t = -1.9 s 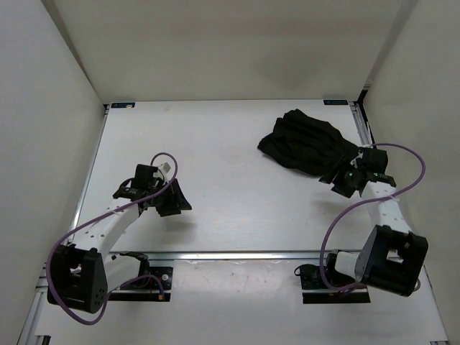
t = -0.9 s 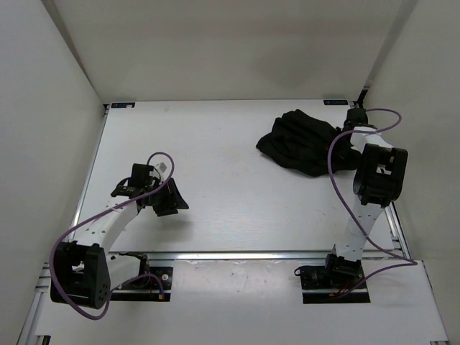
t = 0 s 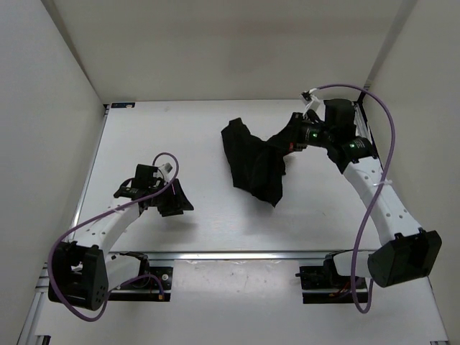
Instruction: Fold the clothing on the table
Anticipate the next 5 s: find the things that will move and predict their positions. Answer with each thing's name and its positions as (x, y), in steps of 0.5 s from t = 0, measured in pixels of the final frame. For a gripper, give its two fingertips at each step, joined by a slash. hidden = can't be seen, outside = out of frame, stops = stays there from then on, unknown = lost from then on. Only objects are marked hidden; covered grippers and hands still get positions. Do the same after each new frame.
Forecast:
black pleated skirt: (256, 162) (269, 169) (241, 149) (227, 146) (238, 160) (240, 162) (237, 174) (227, 194) (221, 206) (221, 206) (226, 208)
robot's left gripper: (183, 211)/(193, 208) (184, 212)/(193, 208) (184, 212)/(193, 208) (183, 212)/(192, 208) (182, 214)/(191, 210) (200, 181)/(208, 176) (219, 168)/(219, 168) (215, 220)/(215, 220) (201, 173)/(205, 172) (194, 188)/(202, 188) (194, 207)/(203, 206)
robot's right gripper: (268, 141)/(268, 141) (297, 139)/(297, 139) (237, 119)/(237, 119) (281, 78)/(281, 78) (306, 150)/(311, 152) (289, 150)/(294, 151) (280, 171)/(280, 171) (296, 164)/(296, 164) (275, 179)/(275, 179) (265, 204)/(265, 204) (275, 169)/(275, 169)

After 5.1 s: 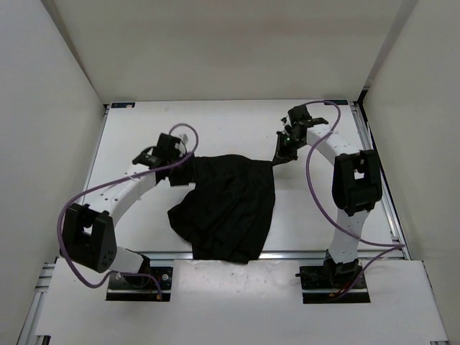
black pleated skirt: (227, 208) (227, 208) (227, 208) (227, 208) (228, 206) (229, 206) (229, 204) (238, 184) (230, 165) (223, 176) (231, 183)
robot's left gripper: (189, 183)/(200, 181) (199, 160)/(210, 160) (201, 164)/(212, 164) (207, 170)/(209, 170) (214, 162)/(214, 162) (202, 166)/(212, 166) (210, 169)/(211, 169) (246, 138)/(246, 138) (202, 142)/(202, 142) (191, 185)/(191, 185) (194, 192)/(194, 192)
robot's right gripper: (272, 164)/(272, 164) (261, 185)/(261, 185) (270, 189)/(270, 189) (271, 190)/(271, 190) (275, 188)/(275, 188) (273, 189)/(273, 189) (274, 189)/(274, 189) (277, 187)/(277, 187) (287, 191)/(287, 191) (273, 177)/(273, 177) (254, 175)/(254, 175)

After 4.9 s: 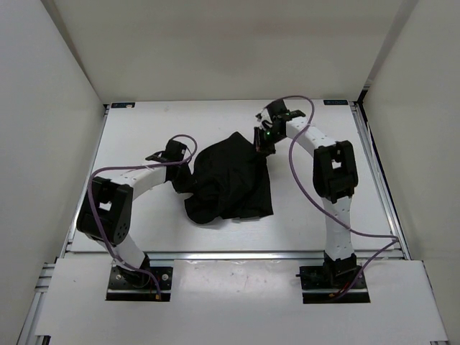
black pleated skirt: (231, 181) (232, 192) (232, 204) (233, 206) (232, 192) (241, 180) (252, 164) (248, 127) (253, 199) (254, 200) (256, 195)
robot's left gripper: (195, 190)/(195, 190) (190, 199)/(190, 199) (191, 194)/(191, 194) (191, 195)/(191, 195) (186, 177)/(186, 177) (186, 194)/(186, 194) (207, 121)/(207, 121) (201, 139)/(201, 139) (185, 205)/(192, 201) (194, 205)/(199, 202) (207, 185)/(210, 183)
robot's right gripper: (250, 161)/(250, 161) (276, 232)/(276, 232) (281, 173)/(288, 176) (267, 172)/(272, 174) (275, 155)/(275, 155) (277, 187)/(277, 187) (297, 114)/(297, 114) (305, 142)/(305, 142) (298, 202)/(301, 203) (288, 199)/(288, 199) (290, 203)/(290, 203)

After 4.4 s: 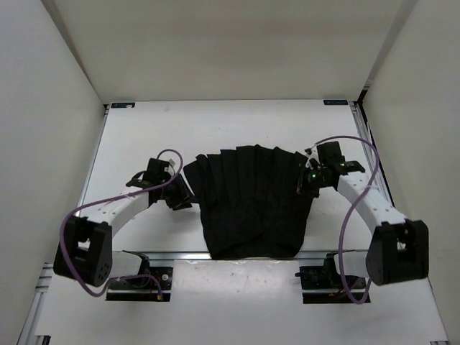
black pleated skirt: (253, 201) (256, 196) (258, 191) (260, 188) (260, 188) (261, 188) (262, 186) (261, 185) (246, 173) (241, 169) (241, 169)
robot's left gripper: (192, 204)/(197, 201) (205, 193)/(209, 191) (206, 172)/(209, 170) (197, 173)/(203, 170) (192, 200)/(198, 197) (193, 214)/(199, 211) (207, 214)/(207, 214) (207, 210)/(207, 210) (201, 210)/(201, 210) stops
robot's right gripper: (288, 196)/(288, 196) (289, 206)/(289, 206) (292, 198)/(292, 198) (301, 190)/(301, 190) (291, 154)/(291, 154) (299, 179)/(299, 179) (307, 182)/(307, 182) (307, 213)/(307, 213) (291, 172)/(293, 172) (266, 196)/(275, 192) (276, 199)/(286, 196)

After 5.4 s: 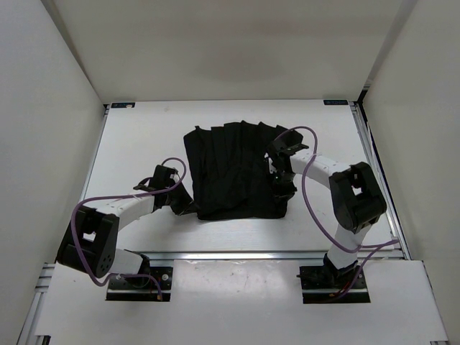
black pleated skirt: (241, 169) (247, 174) (251, 179) (255, 181) (256, 182) (257, 183) (259, 185) (258, 184) (259, 185) (260, 179) (260, 134)
robot's left gripper: (200, 209)/(200, 209) (198, 210)/(198, 210) (201, 210)/(201, 210) (200, 209)/(200, 209) (201, 210)/(201, 210) (201, 210)/(201, 210) (200, 210)/(200, 210) (200, 210)/(200, 210) (198, 209)/(198, 209) (197, 216)/(197, 216) (207, 191)/(207, 191)
robot's right gripper: (277, 205)/(281, 204) (289, 203)/(289, 203) (299, 213)/(312, 213) (295, 213)/(303, 216) (288, 211)/(294, 216) (288, 225)/(295, 228) (298, 233)/(304, 236) (291, 225)/(296, 227) (301, 220)/(301, 220) (299, 233)/(299, 233) (298, 178)/(298, 178)

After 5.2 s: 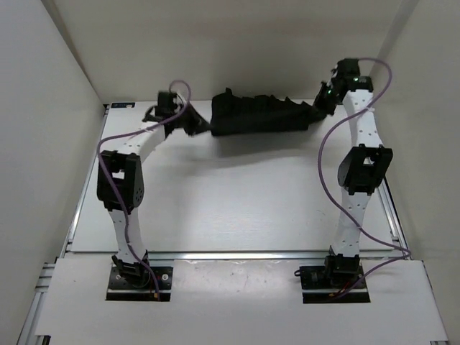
black pleated skirt: (260, 115) (255, 165) (253, 203) (251, 201) (247, 192) (245, 186) (246, 187) (247, 187) (247, 187) (248, 154) (247, 191)
robot's left gripper: (213, 129)/(213, 129) (194, 151)/(194, 151) (192, 210)/(192, 210) (195, 212)/(195, 212) (194, 213)/(194, 213) (199, 203)/(199, 203) (202, 212)/(202, 212) (203, 214)/(203, 214) (202, 215)/(202, 215) (202, 176)/(202, 176) (197, 207)/(197, 207)
robot's right gripper: (308, 115)/(308, 115) (296, 152)/(296, 152) (299, 234)/(304, 237) (295, 215)/(295, 215) (291, 175)/(291, 175) (287, 160)/(293, 162) (286, 222)/(293, 225) (289, 225)/(296, 228) (291, 237)/(292, 238) (300, 179)/(300, 179) (298, 217)/(298, 217)

